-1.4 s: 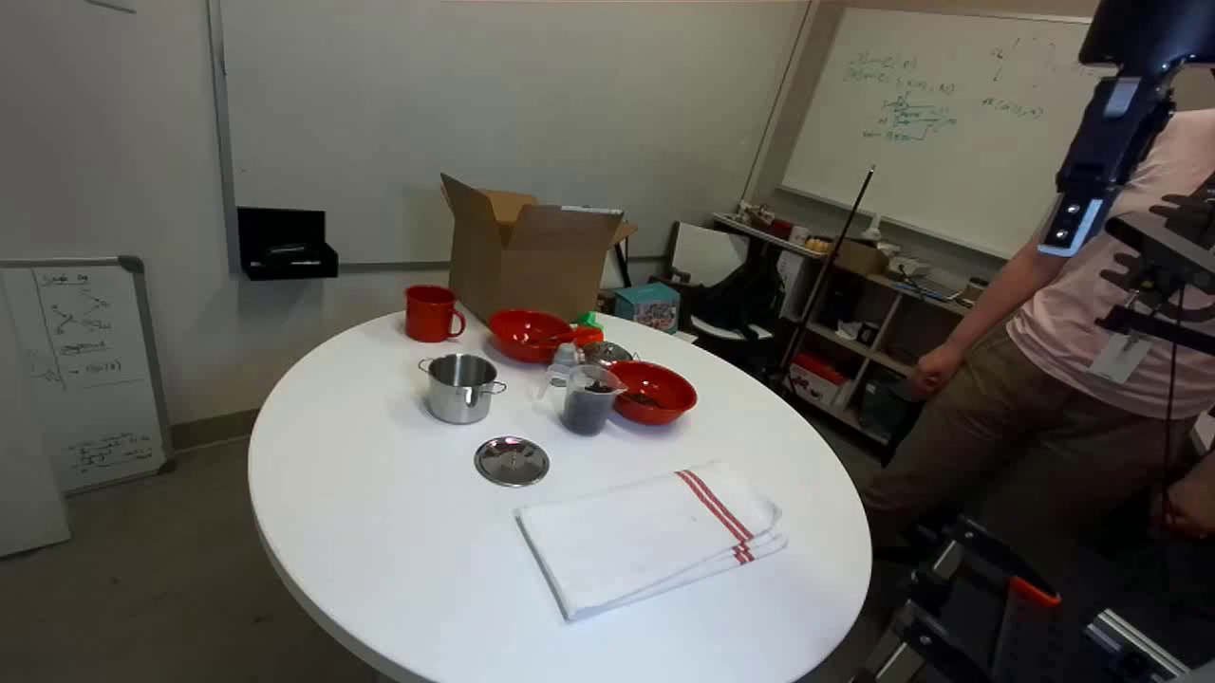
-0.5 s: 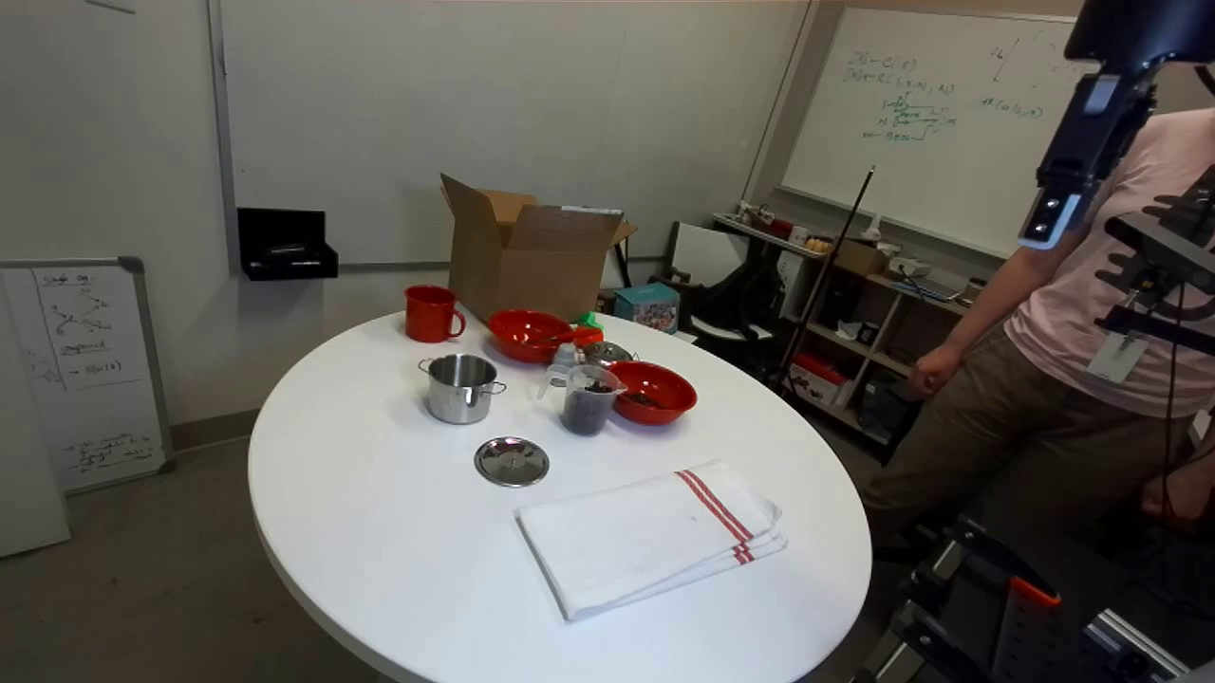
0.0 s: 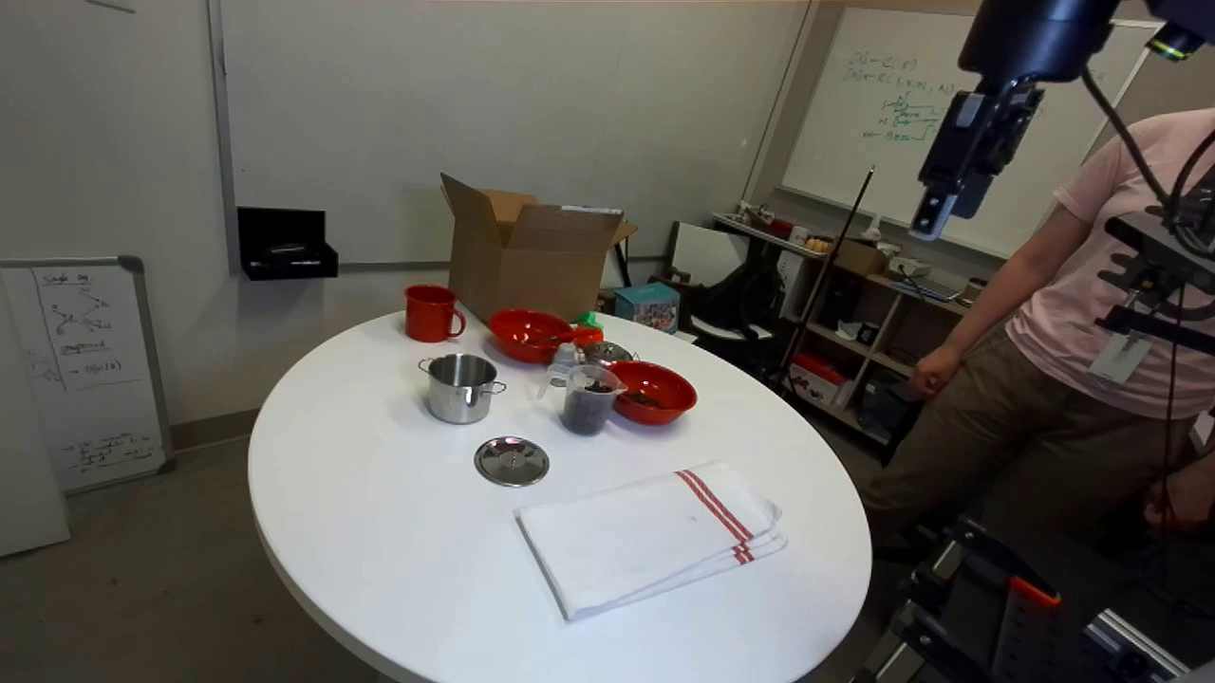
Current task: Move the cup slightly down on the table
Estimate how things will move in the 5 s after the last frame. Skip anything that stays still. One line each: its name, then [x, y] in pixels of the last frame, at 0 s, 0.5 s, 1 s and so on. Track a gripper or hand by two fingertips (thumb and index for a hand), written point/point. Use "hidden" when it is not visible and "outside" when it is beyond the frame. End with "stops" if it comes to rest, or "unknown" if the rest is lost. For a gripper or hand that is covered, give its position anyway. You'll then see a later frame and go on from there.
human hand on the left: [913, 389]/[906, 397] [916, 385]/[909, 393] [920, 381]/[913, 389] [923, 378]/[917, 385] [921, 379]/[915, 387] [894, 369]/[892, 376] [861, 353]/[857, 359] [885, 364]/[880, 371] [918, 379]/[912, 387] [929, 386]/[923, 393] [928, 386]/[923, 394]
human hand on the right: [1145, 512]/[1158, 531] [1145, 514]/[1158, 533] [1145, 515]/[1158, 534] [1145, 517]/[1158, 536] [1151, 524]/[1165, 543] [1124, 508]/[1137, 527] [1052, 462]/[1059, 479] [1078, 476]/[1087, 494] [1119, 500]/[1133, 519] [1140, 517]/[1154, 536] [1141, 520]/[1155, 539]
gripper: [960, 210]/[924, 231] [912, 240]/[876, 263] [911, 238]/[875, 260] [881, 226]/[842, 243] [820, 255]/[784, 276] [740, 276]/[708, 296] [732, 278]/[700, 297] [718, 291]/[683, 306] [687, 295]/[652, 309] [650, 307]/[617, 323] [625, 334]/[596, 353]

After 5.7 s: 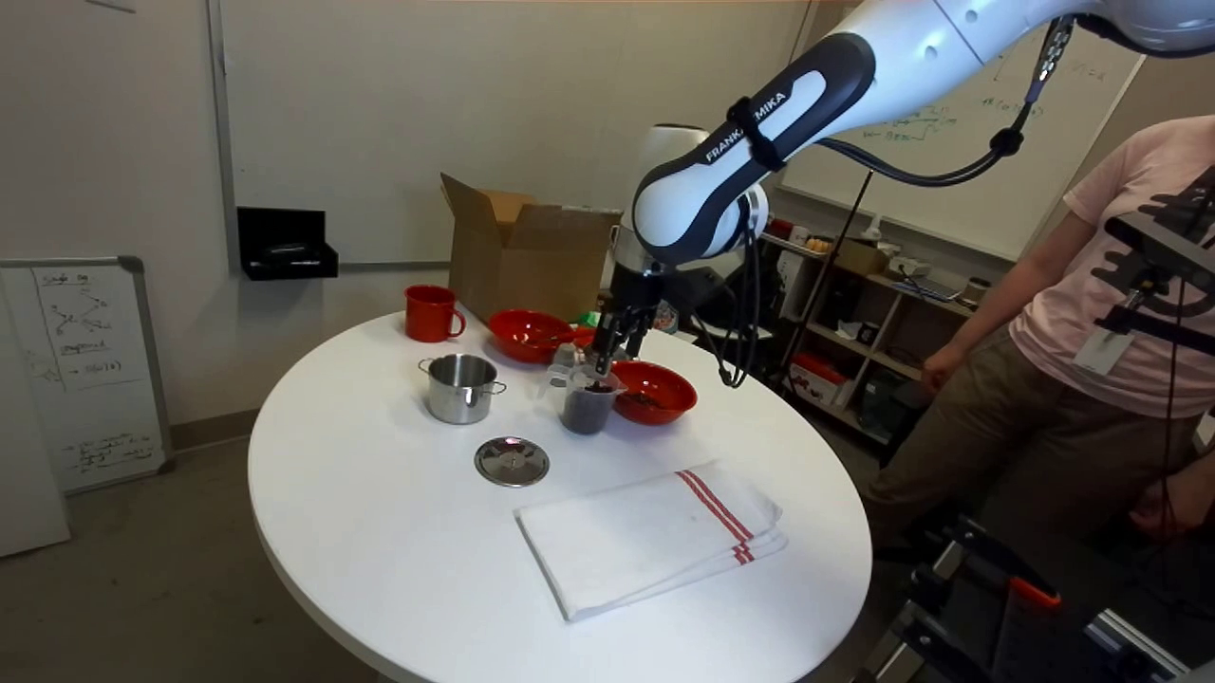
clear measuring cup with dark contents: [587, 400] [587, 400] [587, 400] [587, 400] [587, 400] [579, 397] [569, 390] [583, 381] [614, 388] [651, 403] [669, 404]
gripper: [629, 355]/[602, 375] [628, 363]/[604, 379] [627, 357]/[600, 374] [619, 370]/[599, 384] [609, 377]/[605, 380] [601, 374]/[600, 375] [583, 369]/[582, 369] [591, 351]/[591, 351] [609, 349]/[610, 350] [642, 374]/[643, 375] [655, 364]/[655, 365]

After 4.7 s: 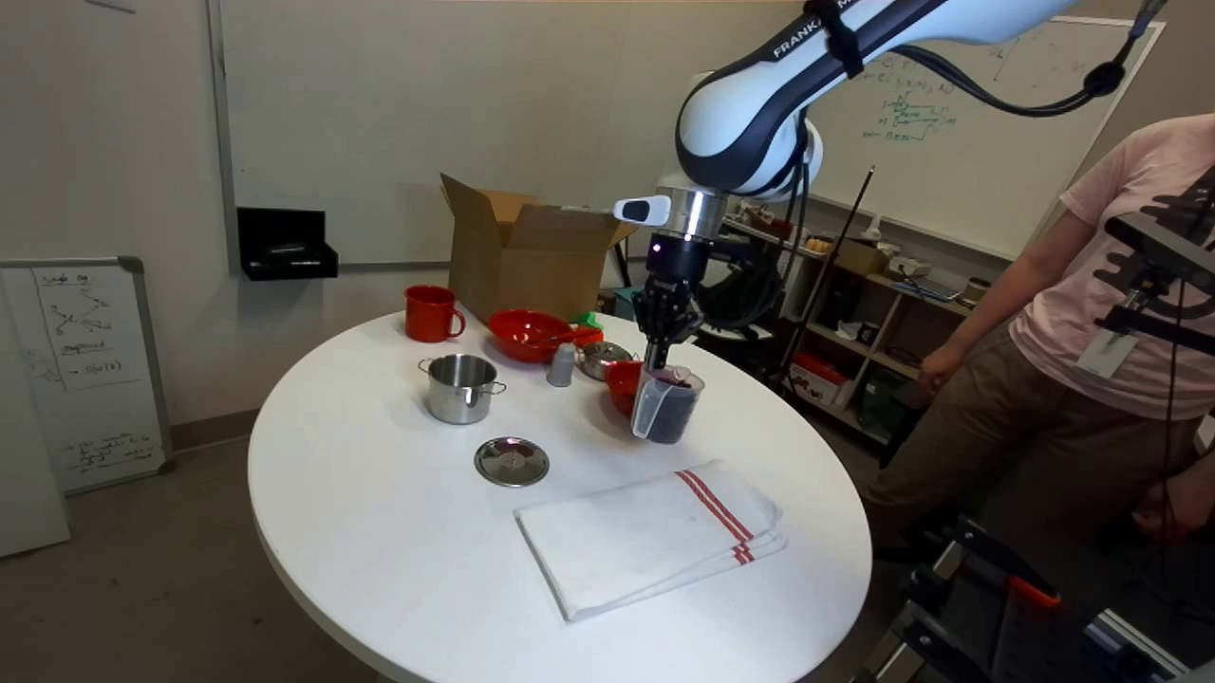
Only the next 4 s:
clear measuring cup with dark contents: [666, 406] [670, 403] [672, 414] [658, 413] [649, 433] [641, 436] [634, 439] stops
gripper: [652, 371]/[653, 371] [657, 368]/[658, 369] [654, 379]/[655, 380] [644, 381]/[645, 381] [638, 398]/[639, 398] [628, 407]/[629, 408] [620, 404]/[628, 411] [608, 388]/[633, 409] [607, 338]/[635, 362]

